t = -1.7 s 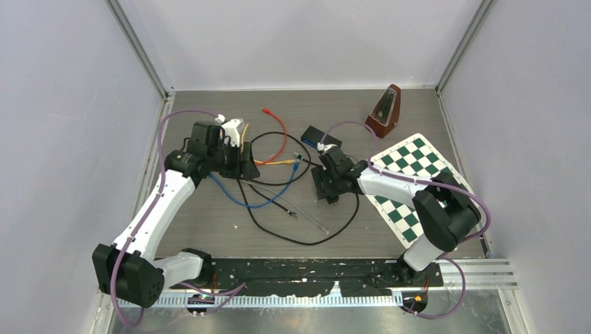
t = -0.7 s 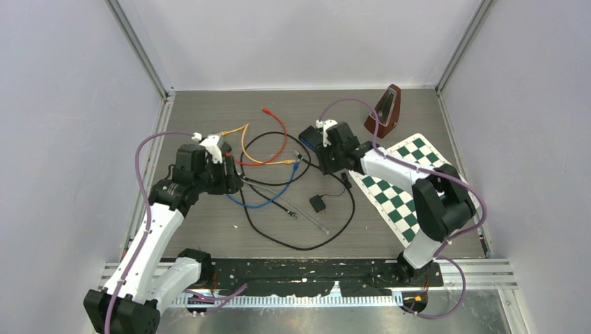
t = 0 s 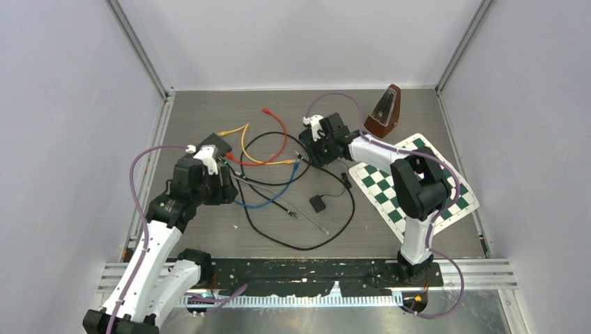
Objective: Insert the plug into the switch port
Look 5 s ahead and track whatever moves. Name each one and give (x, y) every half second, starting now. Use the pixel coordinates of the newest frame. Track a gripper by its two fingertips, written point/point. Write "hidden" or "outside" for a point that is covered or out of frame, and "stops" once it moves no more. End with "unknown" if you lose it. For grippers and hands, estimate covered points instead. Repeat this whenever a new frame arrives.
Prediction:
robot's left gripper: (221, 191)/(237, 191) (220, 192)/(236, 192) (219, 191)/(235, 192) (220, 191)/(236, 192) (199, 187)/(218, 185) (200, 187)/(220, 185) (201, 188)/(221, 185) (208, 192)/(226, 188) (208, 192)/(227, 189) (211, 192)/(229, 189) (211, 176)/(228, 170)
robot's right gripper: (314, 164)/(323, 158) (308, 170)/(318, 164) (293, 212)/(301, 205) (300, 178)/(314, 175) (271, 173)/(281, 163) (263, 180)/(269, 171) (267, 183)/(270, 177) (266, 182)/(271, 175) (269, 182)/(274, 173) (274, 189)/(278, 179) (272, 175)/(272, 175)

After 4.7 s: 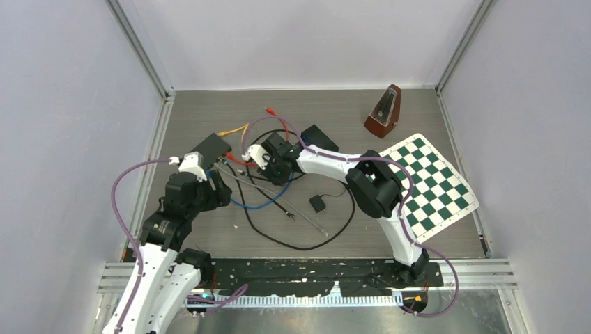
short black network cable: (275, 170) (271, 166) (261, 170) (258, 170) (256, 171) (256, 171) (256, 171) (256, 170) (256, 170) (253, 166) (248, 162)
robot's left gripper: (211, 193)/(230, 189) (213, 168)/(229, 161) (215, 139)/(228, 134) (219, 134)/(228, 129) (228, 130)/(232, 128) (228, 130)/(232, 128) (228, 129)/(232, 126) (227, 129)/(231, 127) (230, 128)/(231, 128) (227, 118)/(227, 118) (217, 108)/(217, 108)
robot's right gripper: (275, 184)/(276, 181) (264, 160)/(264, 159) (251, 160)/(251, 160) (244, 163)/(245, 162) (243, 162)/(244, 161) (243, 163)/(244, 163) (244, 164)/(245, 163) (246, 163)/(246, 162) (245, 163)/(246, 162) (250, 163)/(260, 154) (303, 135)/(320, 130)

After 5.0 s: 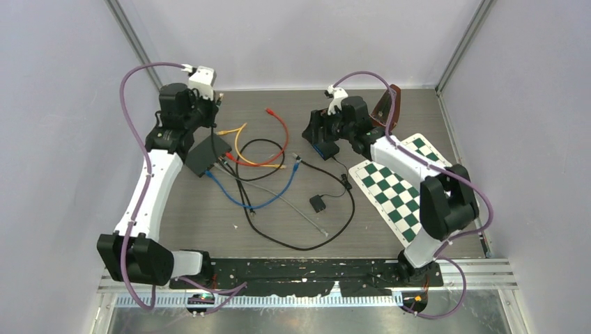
short black network cable: (248, 161) (266, 179) (272, 185) (276, 189) (278, 189) (280, 192) stops
small black switch with blue ports: (320, 141) (320, 141) (319, 143) (317, 145) (316, 147) (314, 150) stops
blue network cable: (254, 189) (255, 192) (258, 197) stops
robot's left gripper: (217, 108)/(218, 108) (262, 150)/(263, 150) (280, 160)/(280, 160) (291, 161)/(291, 162) (300, 160)/(300, 161) (303, 168)/(304, 168) stops
robot's right gripper: (303, 135)/(321, 130) (314, 133)/(330, 130) (315, 139)/(326, 137) (314, 142)/(322, 140) (312, 145)/(321, 143) (312, 149)/(319, 147) (312, 150)/(318, 149) (312, 150)/(319, 150) (314, 151)/(322, 152) (321, 154)/(328, 156) (322, 157)/(328, 158)

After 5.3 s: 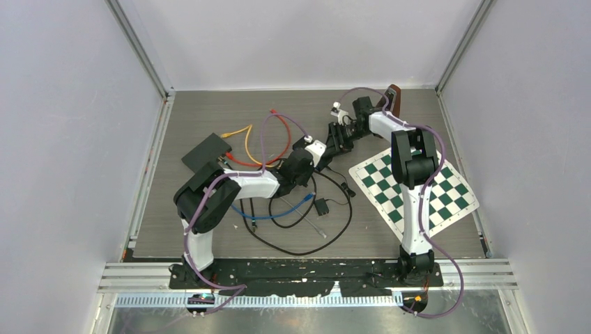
robot's left gripper: (307, 171)/(307, 172) (307, 172)/(307, 172) (306, 173)/(307, 173) (307, 171)/(308, 172) (307, 172)/(308, 172) (307, 173)/(307, 174) (307, 173)/(308, 173) (308, 172)/(308, 173) (310, 170)/(311, 171) (311, 153)/(318, 157) (267, 131)/(283, 134)
robot's right gripper: (321, 156)/(327, 157) (319, 156)/(323, 156) (319, 158)/(322, 158) (319, 159)/(322, 158) (318, 160)/(320, 159) (318, 162)/(320, 160) (319, 162)/(321, 160) (319, 161)/(321, 159) (322, 158)/(325, 156) (321, 156)/(327, 157) (328, 132)/(338, 133)

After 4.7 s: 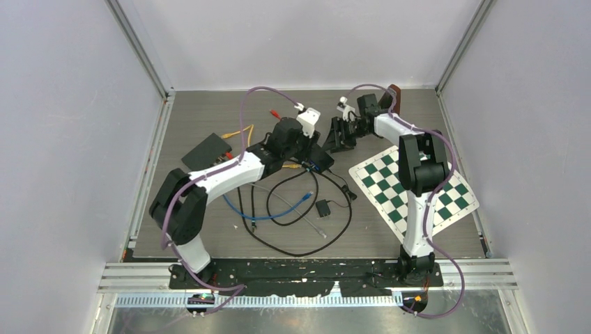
yellow network cable: (260, 149) (260, 149) (259, 147) (257, 144) (256, 123) (273, 133) (294, 153) (289, 145) (284, 137) (282, 129) (285, 131)
robot's left gripper: (303, 141)/(314, 147) (227, 127)/(245, 125) (241, 137)/(256, 135) (244, 125)/(244, 125) (243, 97)/(244, 97) (278, 132)/(279, 133) (287, 147)/(287, 148) (283, 138)/(286, 145) (264, 119)/(274, 124) (256, 122)/(266, 126) (245, 140)/(257, 141)
robot's right gripper: (323, 149)/(331, 151) (329, 135)/(340, 135) (316, 147)/(327, 145) (317, 143)/(328, 141) (321, 133)/(333, 130) (318, 117)/(332, 116) (303, 125)/(315, 128) (304, 124)/(304, 124) (292, 115)/(293, 115) (292, 113)/(292, 113) (297, 101)/(297, 100)

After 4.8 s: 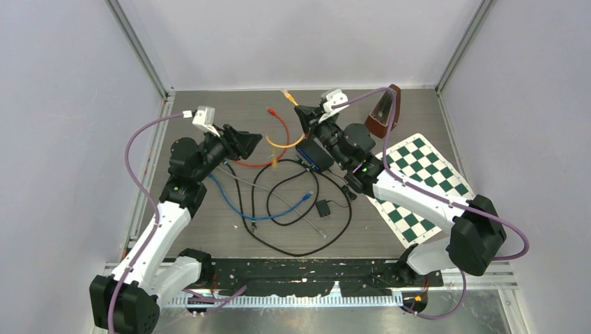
yellow network cable: (286, 131) (284, 131) (290, 134) (295, 137) (288, 145) (287, 152) (290, 161) (290, 170) (290, 170) (290, 161) (291, 160)
robot's left gripper: (249, 132)/(260, 134) (249, 125)/(260, 126) (267, 122)/(274, 123) (288, 146)/(292, 152) (290, 149)/(291, 151) (289, 156)/(289, 157) (283, 166)/(283, 167) stops
robot's right gripper: (297, 107)/(298, 106) (290, 106)/(291, 106) (285, 113)/(286, 113) (290, 107)/(291, 107) (292, 113)/(292, 113) (311, 97)/(320, 94) (316, 146)/(319, 125) (302, 140)/(305, 114) (296, 143)/(300, 120) (310, 116)/(316, 106) (298, 126)/(302, 130)

